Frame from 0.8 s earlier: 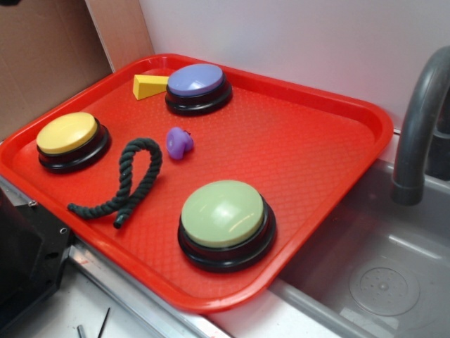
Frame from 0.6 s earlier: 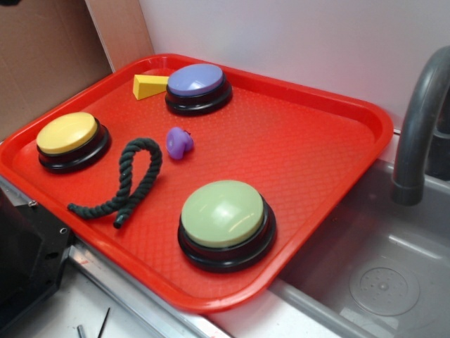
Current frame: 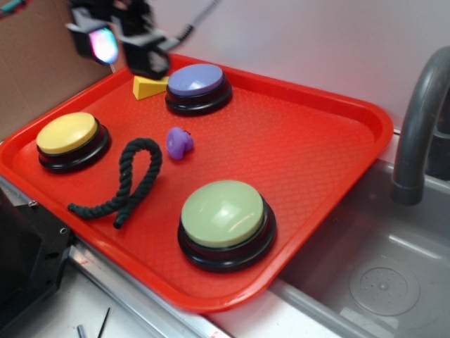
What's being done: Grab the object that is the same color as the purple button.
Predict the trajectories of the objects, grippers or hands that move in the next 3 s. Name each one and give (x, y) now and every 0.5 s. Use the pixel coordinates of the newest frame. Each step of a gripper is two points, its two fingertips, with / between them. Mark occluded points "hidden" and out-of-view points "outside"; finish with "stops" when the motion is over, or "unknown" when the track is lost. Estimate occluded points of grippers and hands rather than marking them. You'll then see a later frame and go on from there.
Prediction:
robot's right gripper: (100, 62)/(143, 72) (158, 109)/(201, 125) (164, 123)/(202, 144) (167, 141)/(200, 162) (167, 150)/(192, 165) (170, 72)/(195, 86) outside

